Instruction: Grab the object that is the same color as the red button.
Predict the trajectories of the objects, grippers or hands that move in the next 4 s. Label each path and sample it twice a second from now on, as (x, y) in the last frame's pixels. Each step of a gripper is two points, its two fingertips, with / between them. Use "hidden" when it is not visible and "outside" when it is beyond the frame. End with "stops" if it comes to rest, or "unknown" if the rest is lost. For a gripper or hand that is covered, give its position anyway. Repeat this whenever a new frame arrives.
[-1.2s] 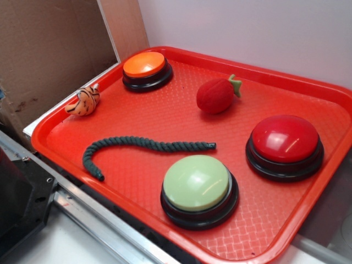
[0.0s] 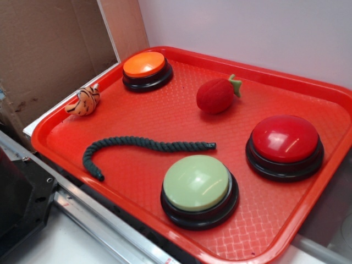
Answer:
red plush strawberry: (218, 95) (218, 95) (218, 95) (218, 95) (218, 95) (214, 89) (199, 57) (184, 25) (175, 5)
robot's right gripper: outside outside (183, 24)/(213, 38) (187, 59)/(211, 74) (188, 67)/(209, 83) (195, 105)/(212, 123) (212, 102)/(225, 115) (196, 75)/(211, 86) outside

